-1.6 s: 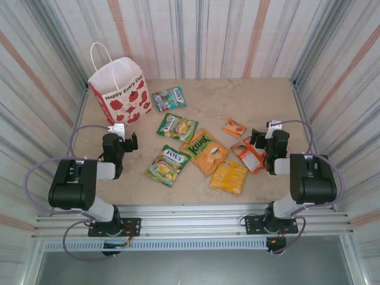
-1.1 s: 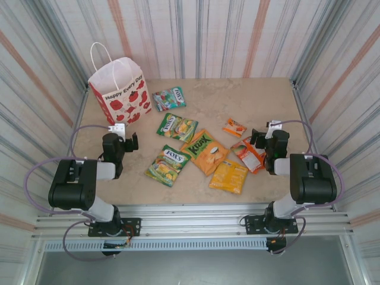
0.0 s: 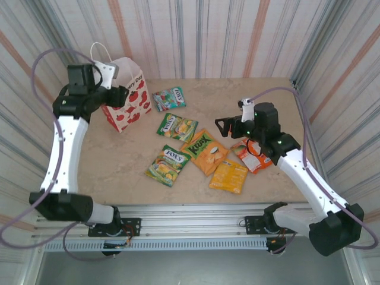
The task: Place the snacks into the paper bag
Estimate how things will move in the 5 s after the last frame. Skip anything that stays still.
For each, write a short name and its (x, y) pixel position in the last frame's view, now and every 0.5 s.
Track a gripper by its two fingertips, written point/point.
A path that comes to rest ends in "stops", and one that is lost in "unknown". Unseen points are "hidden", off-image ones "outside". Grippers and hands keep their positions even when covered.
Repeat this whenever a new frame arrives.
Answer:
red and white paper bag: (121, 94) (121, 94) (121, 94) (121, 94) (122, 96) (123, 110) (129, 122) (124, 127) (116, 131) (114, 133) (117, 130)
robot's left gripper: (111, 89)/(127, 92) (109, 86)/(125, 91) (114, 99)/(129, 103) (115, 85)/(131, 88) (123, 84)/(127, 84) (121, 85)/(122, 85) (124, 105)/(125, 105) (120, 109)/(120, 109) (112, 104)/(112, 104) (123, 114)/(124, 114) (127, 113)/(137, 116)
robot's right gripper: (217, 122)/(235, 119) (210, 128)/(228, 124) (205, 129)/(223, 124) (202, 130)/(219, 125) (201, 131)/(217, 126) (200, 132)/(216, 127) (197, 134)/(213, 128) (193, 136)/(209, 129) (190, 136)/(205, 129) stops

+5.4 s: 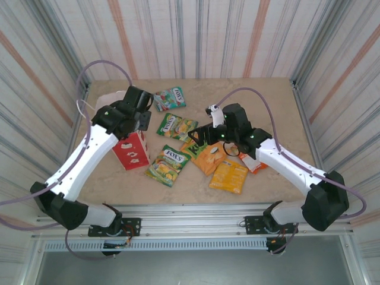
green Fox's candy packet: (167, 166) (167, 166) (167, 166) (167, 166) (166, 165) (165, 164) (179, 150) (192, 137) (186, 145) (181, 137) (180, 136)
robot's left gripper: (124, 112)/(142, 117) (123, 118)/(148, 120) (127, 127)/(150, 129) (131, 142)/(152, 143) (134, 146)/(153, 147) (133, 151)/(151, 151) (140, 154)/(155, 155) (147, 151)/(159, 162) (159, 146)/(168, 162) (170, 139)/(176, 154) (171, 139)/(173, 143)
robot's right gripper: (189, 134)/(205, 128) (191, 135)/(207, 131) (188, 149)/(203, 151) (184, 164)/(192, 170) (177, 166)/(184, 173) (175, 167)/(175, 167) (185, 154)/(186, 154) (202, 142)/(203, 141) (201, 149)/(201, 147) (195, 141)/(195, 140) (195, 137)/(194, 134)

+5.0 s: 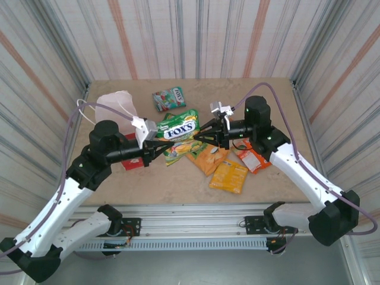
green Fox's candy packet: (180, 136) (150, 106) (127, 107) (103, 112) (121, 128) (123, 138) stops
robot's left gripper: (171, 139)/(173, 143) (143, 111)/(147, 113) (108, 113)/(112, 113) (100, 113)/(104, 113) (104, 109)/(117, 108) (121, 114)/(133, 113) (170, 137)/(178, 141) (184, 146)/(191, 150) (188, 145)/(195, 150) (190, 144)/(196, 149) (195, 152)/(201, 156)
robot's right gripper: (195, 138)/(194, 134) (199, 133)/(204, 126) (192, 138)/(197, 132) (191, 140)/(196, 134) (191, 139)/(197, 134) (203, 133)/(212, 132) (212, 133)/(222, 134) (209, 137)/(217, 137) (208, 142)/(216, 142) (208, 142)/(218, 141) (210, 146)/(219, 145)

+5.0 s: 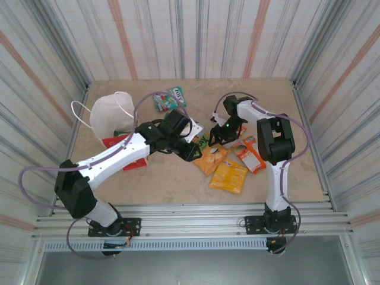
orange Krax snack bag: (205, 152) (201, 154) (208, 159) (210, 165) (210, 165) (209, 163) (212, 149) (217, 119) (213, 114) (209, 110) (190, 99)
robot's left gripper: (194, 152)/(200, 156) (193, 152)/(199, 156) (192, 158)/(198, 161) (191, 168)/(195, 170) (189, 172)/(193, 174) (187, 168)/(191, 170) (187, 155)/(196, 160) (188, 129)/(199, 137) (188, 110)/(197, 121) (198, 113)/(201, 120) (193, 111)/(194, 112)
robot's right gripper: (210, 146)/(219, 145) (215, 148)/(215, 148) (220, 149)/(220, 149) (220, 150)/(227, 152) (214, 154)/(222, 156) (210, 154)/(213, 155) (218, 141)/(218, 141) (229, 115)/(229, 115) (225, 106)/(225, 106) (221, 105)/(221, 105) (222, 105)/(224, 101)

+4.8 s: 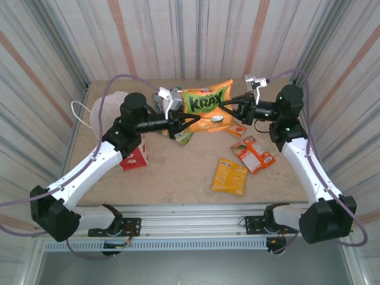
red and white paper bag: (119, 129) (119, 129) (119, 129) (119, 129) (119, 129) (119, 129) (119, 129) (119, 129) (123, 130) (130, 131) (133, 131)
green Fox's candy packet: hidden hidden (123, 138) (123, 138) (123, 138) (123, 138) (123, 138) (123, 138) (126, 138) (132, 138) (134, 139)
orange Krax snack bag: (207, 107) (165, 85) (123, 70) (91, 81) (110, 117) (121, 124) (128, 125) (128, 125) (132, 125) (140, 126) (142, 127)
robot's left gripper: (198, 115)/(199, 117) (165, 91)/(168, 92) (116, 83)/(120, 83) (85, 96)/(88, 97) (104, 119)/(107, 120) (100, 119)/(113, 119) (107, 115)/(122, 112) (115, 103)/(128, 100) (137, 97)/(138, 97) (152, 99)/(162, 101) (140, 101)/(154, 104)
robot's right gripper: (220, 105)/(220, 104) (222, 106)/(226, 104) (207, 118)/(212, 115) (203, 122)/(208, 120) (203, 122)/(208, 120) (203, 123)/(208, 121) (201, 128)/(206, 126) (201, 128)/(206, 126) (201, 128)/(206, 126) (201, 128)/(207, 126) (200, 131)/(208, 134)

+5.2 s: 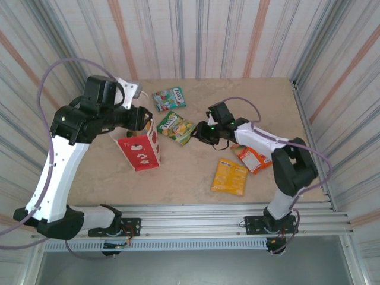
green Fox's candy packet: (176, 128) (176, 128) (176, 127) (181, 128) (197, 131) (197, 145) (195, 157) (192, 155) (182, 125) (137, 85) (116, 95)
robot's left gripper: (136, 113)/(151, 116) (134, 124)/(147, 128) (135, 125)/(148, 129) (137, 127)/(149, 131) (150, 138)/(159, 146) (171, 146)/(176, 160) (182, 142)/(185, 159) (191, 154)/(191, 160) (183, 136)/(185, 139) (130, 84)/(134, 86) (114, 98)/(118, 98)
robot's right gripper: (191, 135)/(199, 139) (186, 132)/(194, 137) (185, 134)/(189, 137) (191, 132)/(191, 132) (206, 132)/(206, 132) (212, 145)/(212, 145) (211, 151)/(211, 151) (209, 147)/(209, 147) (212, 139)/(217, 128) (204, 138)/(210, 129) (200, 141)/(205, 133)

